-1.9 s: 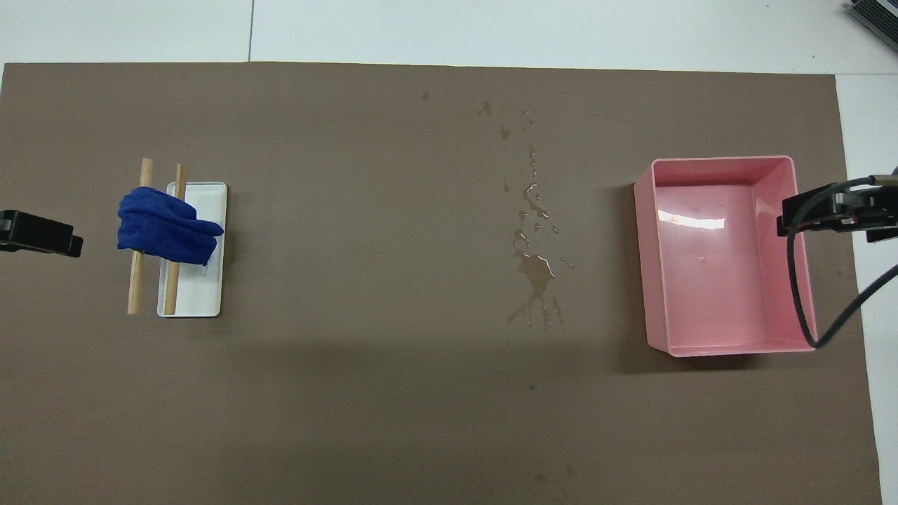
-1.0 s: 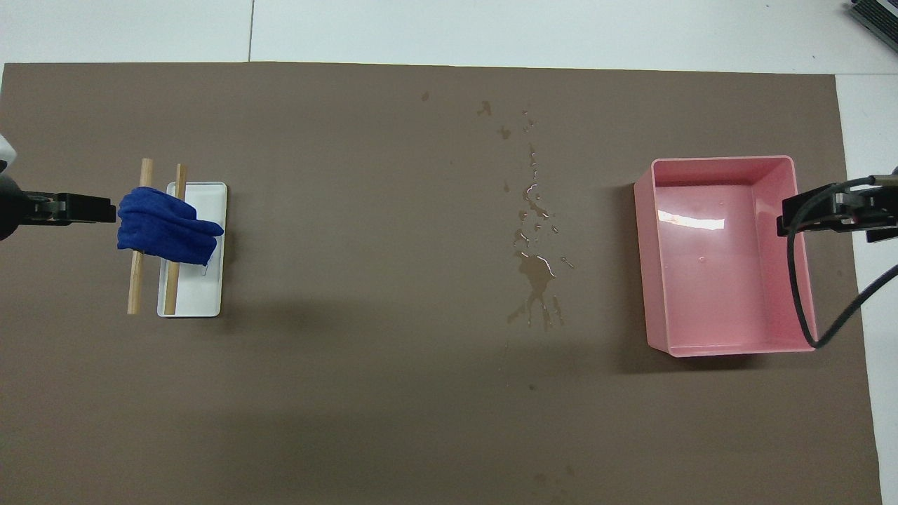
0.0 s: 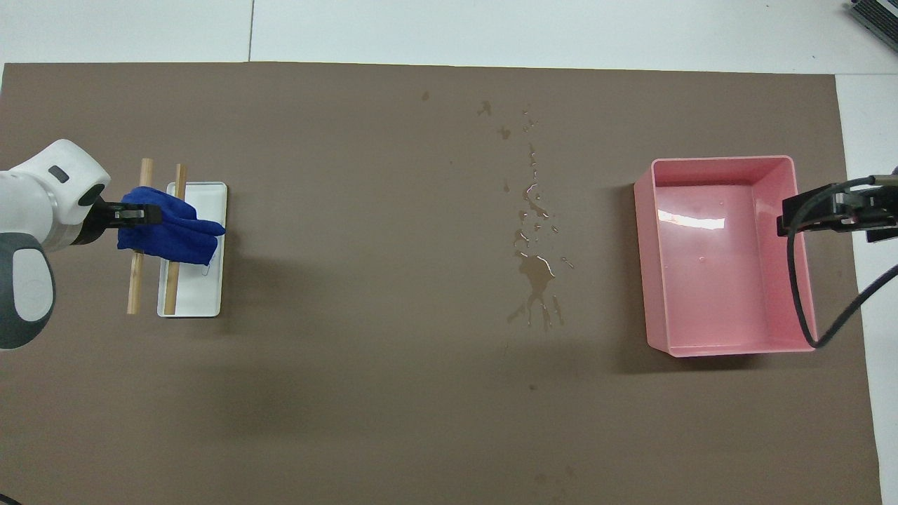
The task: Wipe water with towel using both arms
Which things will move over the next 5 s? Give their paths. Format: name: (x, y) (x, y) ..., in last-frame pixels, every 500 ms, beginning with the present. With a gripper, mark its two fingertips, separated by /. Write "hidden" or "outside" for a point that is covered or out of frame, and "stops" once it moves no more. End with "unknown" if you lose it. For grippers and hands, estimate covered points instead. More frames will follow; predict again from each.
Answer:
blue towel: (168, 227) (168, 227) (170, 225) (202, 229) (274, 227) (358, 222) (409, 224) (442, 221) (456, 222) (459, 227) (461, 229)
robot's left gripper: (154, 213)/(113, 214) (151, 214)/(123, 215) (133, 215)/(119, 216) (149, 208)/(144, 216) (239, 201)/(239, 213) (336, 200)/(338, 211) (392, 202)/(394, 214) (418, 198)/(422, 209) (438, 204)/(442, 216) (448, 212)/(452, 225) (448, 212)/(452, 224)
robot's right gripper: (868, 232)/(784, 227) (868, 232)/(784, 227) (868, 232)/(784, 227) (869, 232)/(784, 227) (866, 232)/(781, 227) (822, 243)/(746, 225) (672, 252)/(623, 191) (549, 257)/(527, 181) (488, 261)/(477, 192) (476, 236)/(471, 183) (468, 220)/(467, 207)

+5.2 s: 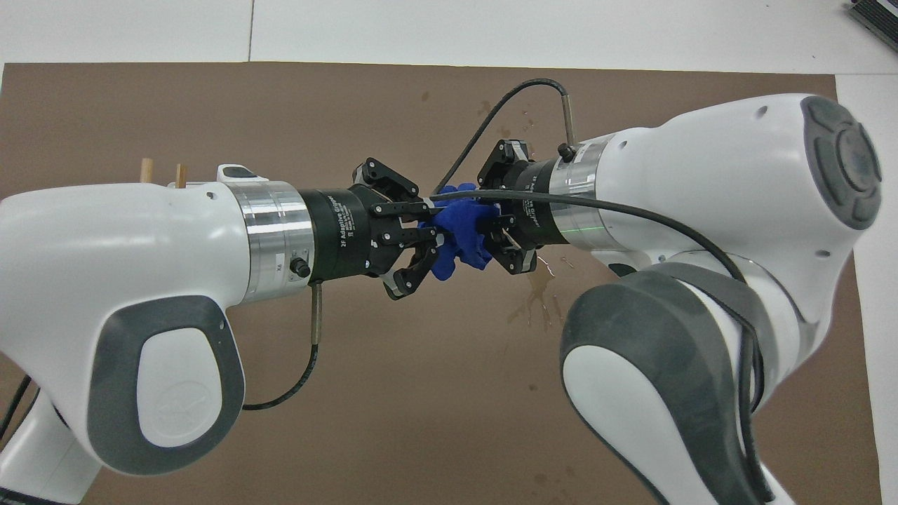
blue towel: (462, 230) (471, 240) (506, 327) (540, 354) (539, 352) (542, 323) (545, 266) (545, 210) (568, 190) (660, 224) (715, 259)
robot's left gripper: (448, 212)/(452, 224) (406, 177)/(426, 245) (278, 127)/(288, 206) (206, 158)/(166, 211) (145, 200)/(75, 210) (130, 238)/(55, 233) (120, 233)/(43, 227) stops
robot's right gripper: (468, 220)/(467, 208) (487, 231)/(485, 220) (517, 315)/(512, 307) (550, 349)/(545, 343) (540, 341)/(536, 335) (548, 289)/(543, 283) (541, 236)/(536, 231) (545, 177)/(541, 171) (564, 163)/(559, 156) (667, 211)/(660, 205) (749, 239)/(741, 236)

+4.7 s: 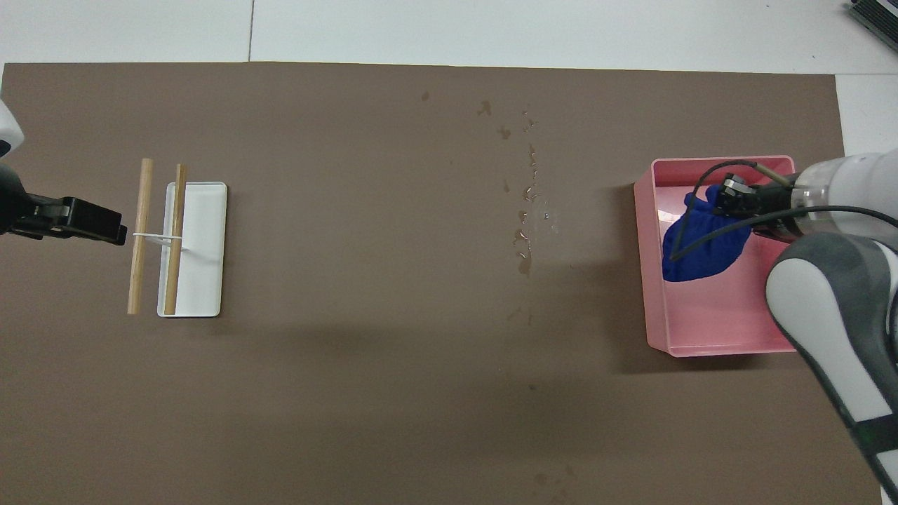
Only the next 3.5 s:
blue towel: (707, 238) (719, 270) (721, 290) (714, 293) stops
robot's right gripper: (722, 216)/(714, 212) (736, 254)/(729, 250) (748, 293)/(718, 280) (820, 247)/(758, 230) (855, 217)/(777, 206) (870, 230)/(789, 218) (869, 240)/(787, 228) (859, 242)/(777, 232)

